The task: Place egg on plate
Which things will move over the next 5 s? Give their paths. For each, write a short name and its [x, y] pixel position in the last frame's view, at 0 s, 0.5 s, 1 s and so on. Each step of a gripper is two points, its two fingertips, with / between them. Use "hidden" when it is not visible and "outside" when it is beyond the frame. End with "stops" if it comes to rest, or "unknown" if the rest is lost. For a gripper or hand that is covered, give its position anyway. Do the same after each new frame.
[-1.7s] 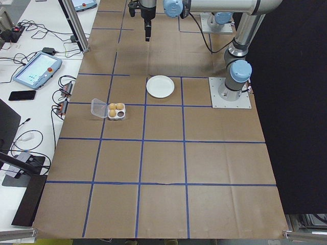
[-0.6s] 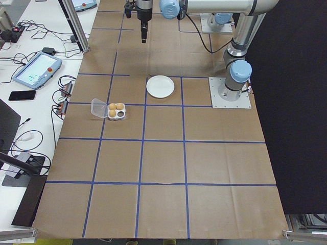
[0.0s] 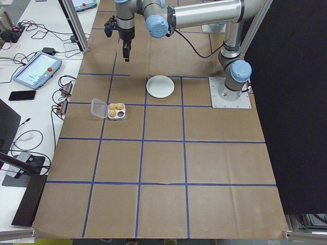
brown egg: [120, 106] [120, 106] [120, 106] [120, 106] [120, 106] [120, 106] [120, 106] [123, 101] [125, 96] [129, 91] [147, 86]
robot's left gripper: [128, 61]/[129, 50] [121, 87]/[125, 75] [118, 103]/[121, 91] [120, 111]/[123, 99] [119, 113]/[123, 102] [120, 111]/[122, 103] [120, 109]/[121, 104] [120, 108]/[121, 105] [121, 104]/[121, 102] [129, 93]/[129, 90] [150, 82]/[150, 79]

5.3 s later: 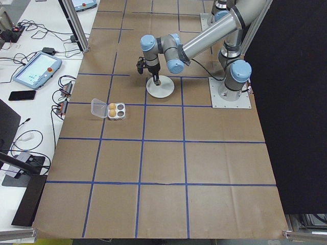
brown egg: [157, 83] [154, 86] [152, 89] stops
robot's left gripper: [158, 85]/[158, 81] [159, 89]/[159, 79] [155, 82]/[154, 71] [148, 76]/[149, 65] [136, 82]/[140, 71] [124, 95]/[132, 84] [110, 100]/[123, 92] [108, 109]/[122, 103] [108, 114]/[121, 108] [109, 115]/[119, 111] [111, 115]/[116, 113]

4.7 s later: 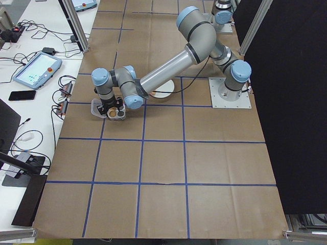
brown egg: [112, 113] [112, 112] [114, 109] [123, 99] [138, 90] [156, 80] [154, 82] [152, 84] [153, 82] [154, 81] [154, 80]
robot's left gripper: [109, 115]/[117, 112] [111, 115]/[116, 113] [109, 111]/[114, 109] [118, 102]/[122, 99] [141, 86]/[143, 82] [156, 82]/[156, 78] [158, 88]/[158, 77] [152, 84]/[153, 74] [143, 76]/[144, 65] [122, 84]/[122, 72] [109, 101]/[109, 89]

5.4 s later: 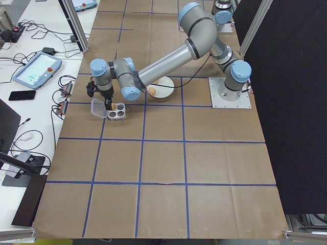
brown egg: [155, 80] hidden hidden hidden [155, 80] [154, 81] [153, 82] [151, 83] stops
brown egg: [112, 107] [112, 107] [112, 107] [113, 104] [119, 94] [134, 88] [156, 84] [160, 87] [161, 91] [166, 92] [167, 92]
robot's left gripper: [111, 109]/[111, 98] [113, 112]/[114, 103] [113, 110]/[113, 106] [112, 107]/[112, 106] [115, 97]/[115, 97] [137, 82]/[137, 82] [158, 83]/[158, 83] [161, 90]/[160, 79] [158, 86]/[156, 75] [155, 69]/[153, 58] [152, 47]/[151, 36]

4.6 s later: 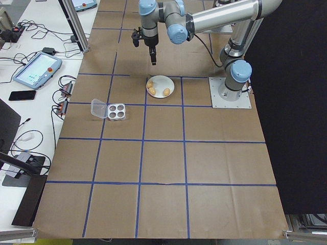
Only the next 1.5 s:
robot's left gripper: [154, 64]/[153, 53] [152, 45]/[151, 35] [153, 42]/[152, 32] [152, 40]/[152, 30]

